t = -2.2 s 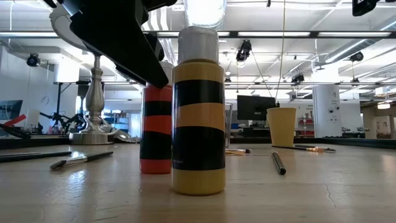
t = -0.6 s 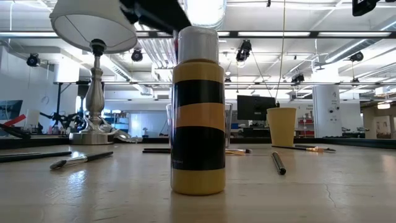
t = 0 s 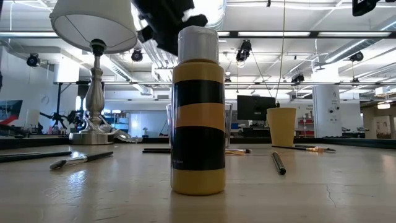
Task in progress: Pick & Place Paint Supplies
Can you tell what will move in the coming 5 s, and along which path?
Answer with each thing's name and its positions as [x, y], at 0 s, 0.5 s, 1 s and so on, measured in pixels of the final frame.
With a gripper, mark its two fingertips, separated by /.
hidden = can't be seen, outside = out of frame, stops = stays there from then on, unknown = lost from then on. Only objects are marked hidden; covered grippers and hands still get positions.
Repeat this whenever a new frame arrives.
robot's left gripper: [185, 56]/[192, 56] [181, 77]/[188, 77] [179, 94]/[186, 94] [179, 107]/[186, 107] [179, 110]/[185, 110] [180, 107]/[189, 107] [188, 90]/[197, 88] [199, 47]/[203, 39] outside outside [169, 37]/[137, 10]

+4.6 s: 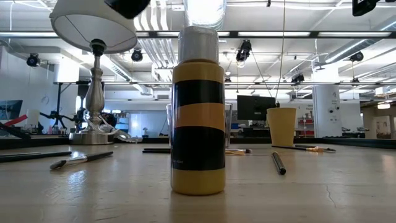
yellow ochre paint bottle: [198, 112] [198, 112] [198, 112] [198, 112] [199, 112] [199, 112] [199, 111] [210, 98] [217, 111] [218, 111] [220, 111]
robot's left gripper: outside [176, 39]/[150, 12] [186, 49]/[167, 28] [201, 59]/[186, 39] [206, 64]/[194, 46] [205, 64]/[191, 44] [207, 77]/[193, 60] [213, 65]/[201, 45] [217, 61]/[205, 37] [220, 62]/[209, 40] [221, 62]/[214, 48]

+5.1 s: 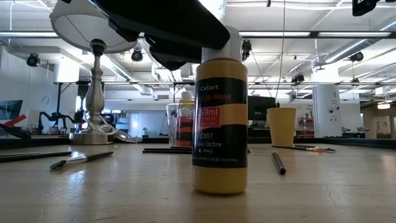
yellow ochre paint bottle: [221, 111] [218, 45] [209, 23] [197, 60] [196, 89] [197, 109] [201, 121] [202, 126] stops
robot's left gripper: [221, 61]/[215, 49] [214, 9]/outside [203, 5]/[208, 1] [190, 43]/[195, 43] [191, 69]/[196, 68] [193, 89]/[198, 88] [197, 106]/[203, 105] [196, 109]/[202, 108] [194, 109]/[202, 109] [199, 102]/[207, 101] [201, 75]/[209, 72]

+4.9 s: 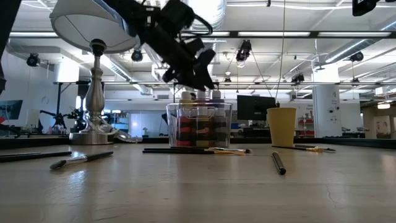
robot's left gripper: [202, 85]/[210, 83] [202, 11]/[206, 4] outside outside outside [74, 17]/[67, 12] [94, 8]/outside outside outside outside [91, 4]/[91, 1]

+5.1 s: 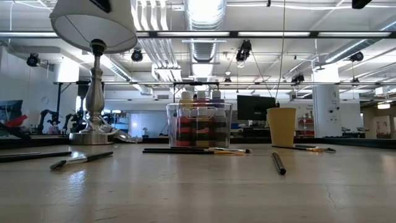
robot's left gripper: [110, 10]/[110, 6] [122, 14]/[121, 11] [97, 69]/[97, 68] [93, 82]/[93, 81] stops
robot's right gripper: outside outside [319, 3]/[319, 3] [318, 41]/[318, 41] [330, 65]/[330, 65] [325, 95]/[331, 97] [326, 131]/[338, 130] [330, 152]/[341, 149] [328, 155]/[340, 153] [328, 155]/[337, 154] [331, 155]/[335, 154]

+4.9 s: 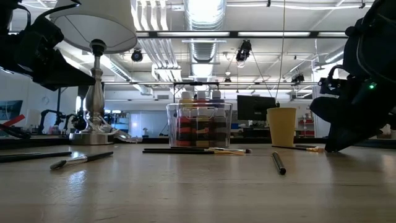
paintbrush with dark bristles: [315, 148] [310, 147] [309, 110] [295, 73] [283, 66] [281, 74] [284, 79] [286, 93] [287, 106] [286, 115] [285, 119]
robot's right gripper: [330, 155]/[336, 154] [332, 153]/[332, 153] [329, 107]/[329, 107] [309, 54]/[309, 54] [301, 52]/[301, 52] [284, 64]/[284, 64] [298, 67]/[298, 67] [309, 77]/[309, 77] [301, 90]/[301, 90] [294, 97]/[294, 97] [293, 100]/[293, 100]

